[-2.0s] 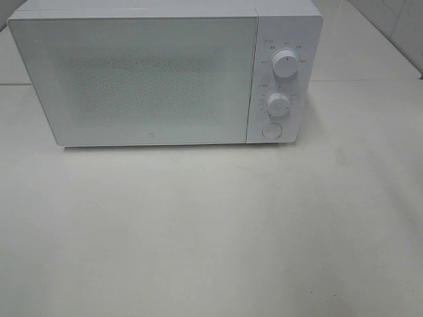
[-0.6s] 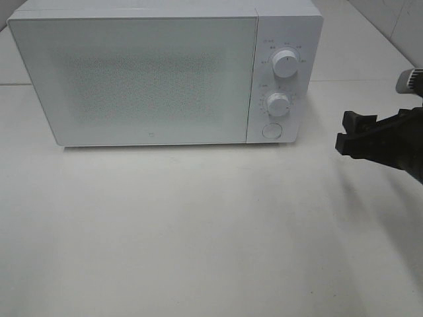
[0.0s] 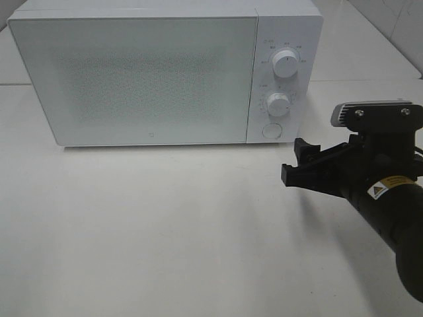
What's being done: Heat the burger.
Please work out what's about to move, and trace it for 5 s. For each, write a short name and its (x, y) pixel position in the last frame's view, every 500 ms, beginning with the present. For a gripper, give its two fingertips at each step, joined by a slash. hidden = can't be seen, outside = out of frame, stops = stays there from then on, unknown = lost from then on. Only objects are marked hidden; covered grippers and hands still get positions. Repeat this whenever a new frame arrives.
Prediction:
white microwave door: (141, 82) (141, 82) (141, 82) (141, 82) (141, 82) (141, 82) (141, 82) (141, 82) (141, 82) (127, 102) (114, 123)
right gripper: (296, 142)/(303, 141) (278, 135)/(284, 134) (288, 144)/(292, 147) (294, 149)/(296, 156) (289, 141)/(291, 148) (284, 134)/(285, 140) (273, 130)/(274, 136) (271, 128)/(272, 134) stops

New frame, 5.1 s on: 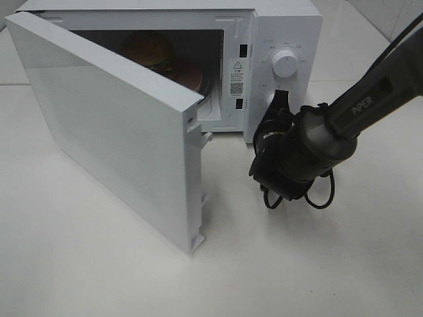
white microwave door: (111, 127) (90, 138) (68, 149) (58, 155) stops
right gripper: (268, 127)/(269, 133) (263, 127)/(264, 133) (258, 128)/(259, 134) (251, 137)/(253, 142) (244, 157)/(248, 161) (261, 175)/(268, 177) (263, 165)/(272, 173) (255, 141)/(261, 163) (236, 119)/(243, 164) (203, 97)/(210, 145) (185, 85)/(191, 133)

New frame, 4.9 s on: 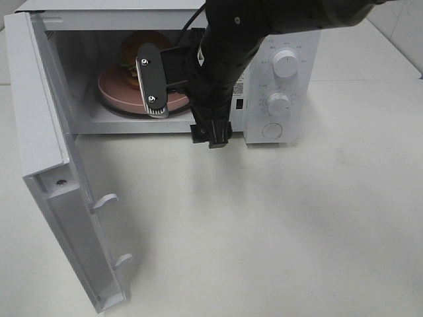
pink plate: (150, 85) (150, 85) (150, 85) (150, 85) (150, 85) (150, 85) (150, 85) (156, 88) (163, 91) (152, 96) (163, 107)
burger: (147, 61) (147, 61) (147, 61) (147, 61) (147, 61) (147, 61) (147, 61) (153, 63) (159, 65) (147, 67) (157, 77)
right gripper: (187, 87)/(194, 134) (175, 81)/(181, 129) (164, 76)/(168, 124) (155, 74)/(158, 121) (152, 80)/(155, 127) (154, 95)/(155, 118) (153, 101)/(154, 111) (159, 105)/(160, 114) (167, 109)/(167, 118) (163, 114)/(164, 124) (177, 127)/(178, 137)

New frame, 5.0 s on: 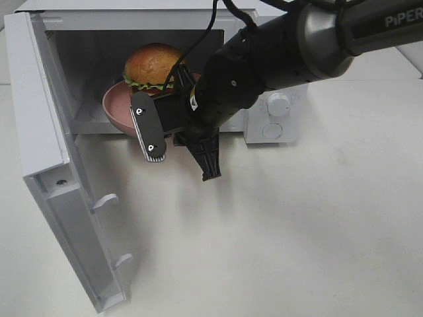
pink plate: (163, 107) (180, 117) (196, 127) (223, 140) (266, 155) (314, 167) (366, 167) (417, 161) (422, 157) (422, 152) (422, 168)
burger: (157, 77) (172, 83) (187, 89) (211, 100) (251, 114) (300, 120) (357, 117) (413, 117) (422, 120) hidden hidden
right gripper: (177, 127)/(178, 137) (201, 137)/(202, 147) (225, 146)/(226, 157) (256, 167)/(258, 178) (293, 200)/(298, 211) (345, 216)/(351, 230) (383, 219)/(389, 236) outside outside (422, 192)/(422, 205) (422, 200)/(422, 213)

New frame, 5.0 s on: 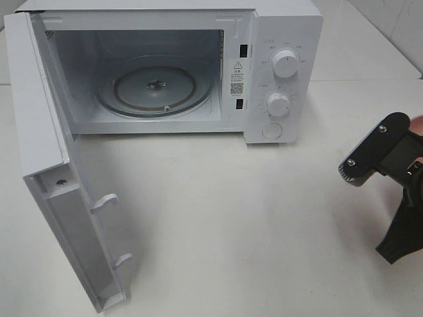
pink plate: (422, 168) (422, 198) (422, 206) (422, 214) (422, 218) stops
right gripper: (422, 200)/(422, 213) (422, 220)/(422, 231) (418, 222)/(413, 235) (412, 223)/(404, 239) (411, 215)/(391, 235) (416, 207)/(397, 226) (422, 205)/(411, 217) outside outside outside outside

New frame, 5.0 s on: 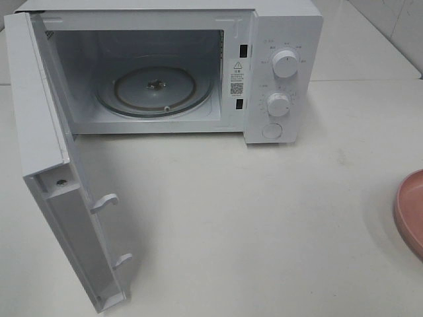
white microwave door: (58, 155) (58, 155) (58, 155) (58, 155) (58, 155) (58, 155) (58, 155) (58, 155) (93, 141) (119, 118) (135, 104)
left gripper: outside outside outside outside outside outside outside (2, 115)/(6, 123) (61, 130)/(67, 137) (112, 101)/(118, 108) (143, 84)/(149, 90)

